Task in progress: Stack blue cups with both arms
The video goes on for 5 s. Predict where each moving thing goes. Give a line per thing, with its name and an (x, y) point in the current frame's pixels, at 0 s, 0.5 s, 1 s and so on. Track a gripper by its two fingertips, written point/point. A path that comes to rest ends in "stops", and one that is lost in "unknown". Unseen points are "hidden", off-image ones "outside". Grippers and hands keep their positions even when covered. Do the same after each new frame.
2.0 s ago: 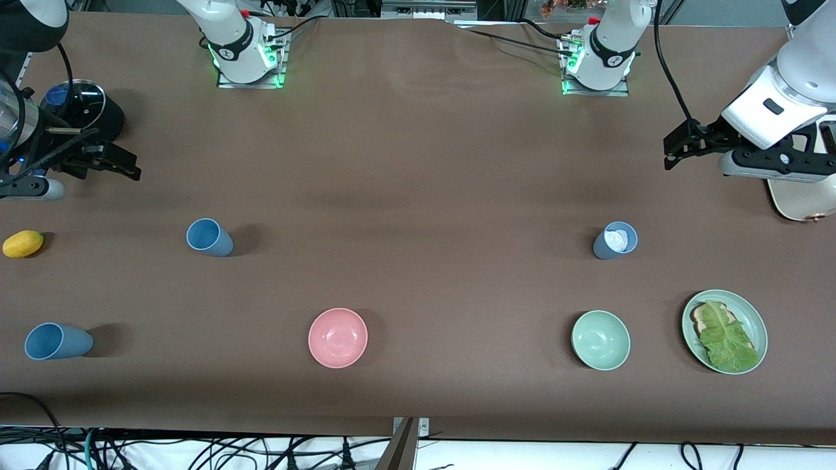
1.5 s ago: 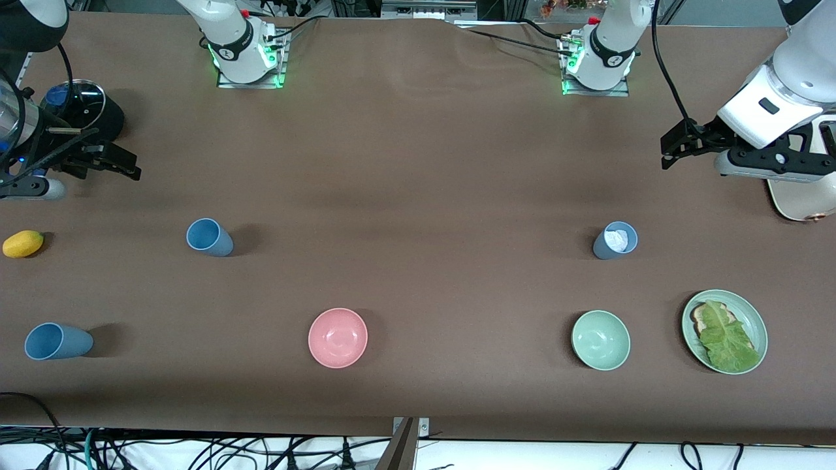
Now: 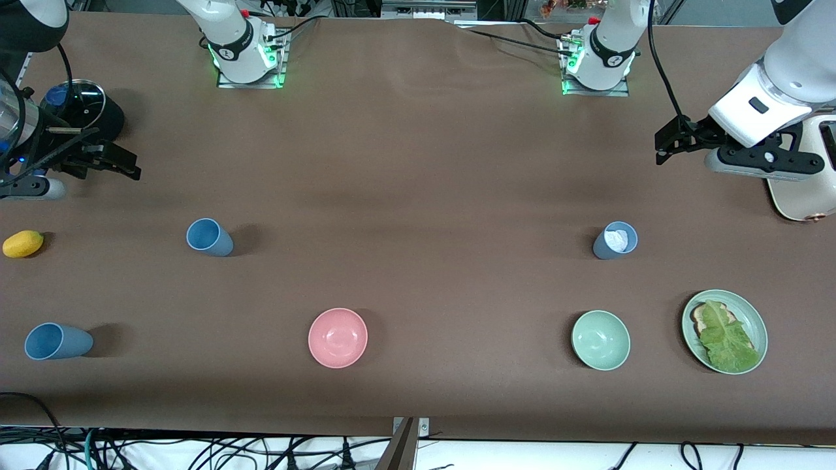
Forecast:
robot's left gripper: (660, 160)/(713, 166) (659, 159)/(712, 166) (659, 159)/(712, 166) (655, 171)/(705, 177) (640, 195)/(684, 201) (625, 221)/(666, 226) (619, 228)/(659, 233) (641, 233)/(678, 240) (631, 237)/(667, 244) (625, 237)/(661, 246) (624, 240)/(657, 248)
robot's right gripper: (87, 175)/(136, 176) (87, 175)/(136, 176) (87, 175)/(136, 176) (88, 175)/(137, 176) (94, 180)/(143, 180) (122, 208)/(166, 208) (151, 236)/(190, 237) (159, 238)/(195, 239) (170, 237)/(202, 238) (188, 234)/(193, 234) (184, 236)/(186, 236)

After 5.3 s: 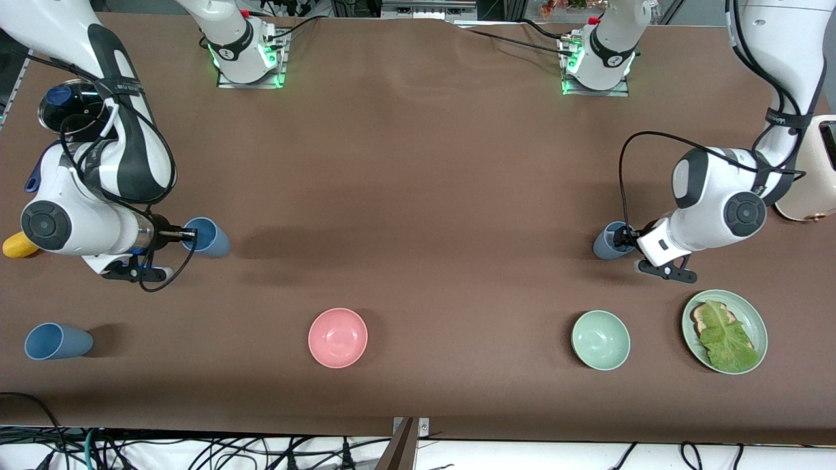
blue cup: (205, 236) (201, 238) (196, 240) (211, 238) (261, 226) (334, 209) (411, 214) (437, 219) (446, 218) (448, 215) (451, 212)
pale blue cup with white inside: (614, 240) (569, 238) (514, 235) (459, 226) (448, 222) stops
robot's left gripper: (617, 242)/(642, 248) (612, 246)/(614, 246) (530, 236)/(532, 236) (463, 223)/(465, 223) (457, 225)/(470, 223) (494, 217)/(535, 213) (596, 202)/(644, 206) (657, 184)/(708, 188) (675, 166)/(727, 169) stops
robot's right gripper: (187, 235)/(189, 235) (180, 235)/(182, 236) (176, 239)/(179, 240) (188, 238)/(190, 238) (241, 223)/(244, 224) (320, 200)/(322, 201) (399, 204)/(401, 206) (427, 210)/(429, 211) (433, 207)/(434, 208) (437, 203)/(439, 205) (439, 202)/(440, 203)

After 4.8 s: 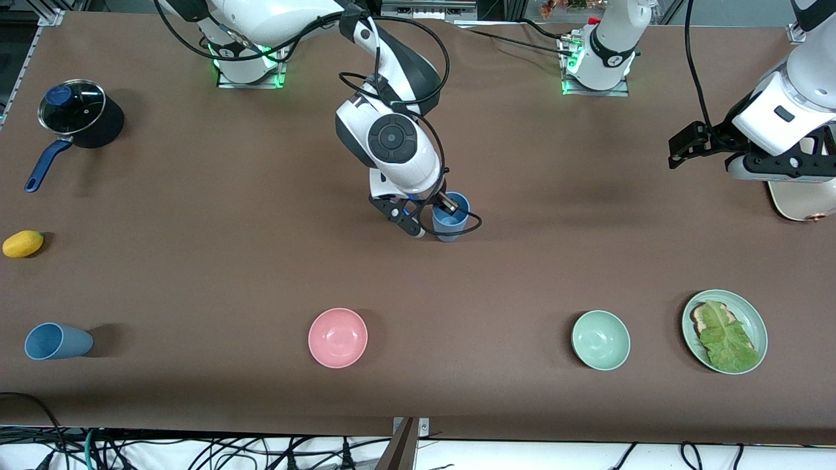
robot's right gripper: (438, 202)/(440, 204) (440, 200)/(442, 202) (440, 200)/(442, 201) (440, 200)/(442, 201) (438, 200)/(441, 202) (429, 193)/(449, 210) (395, 197)/(424, 222) (304, 199)/(341, 219) (219, 214)/(262, 227) (168, 216)/(211, 225) (115, 164)/(163, 169)

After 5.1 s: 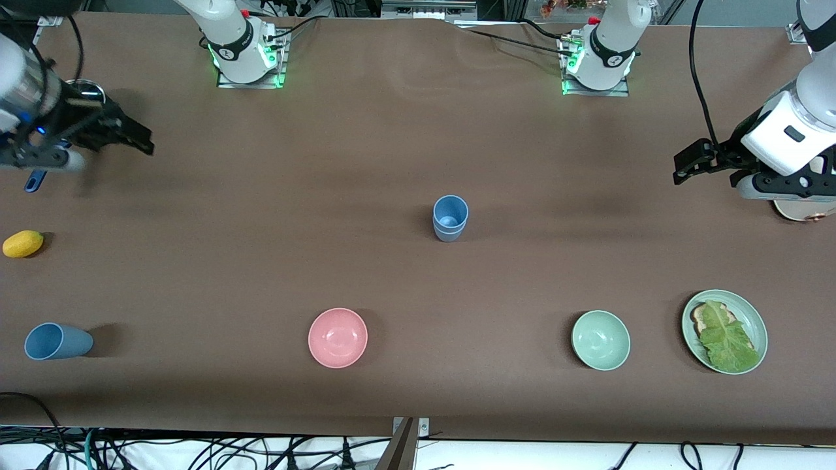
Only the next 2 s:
robot's right gripper: (98, 146)/(148, 149) (73, 134)/(125, 138) (75, 144)/(125, 148) stops

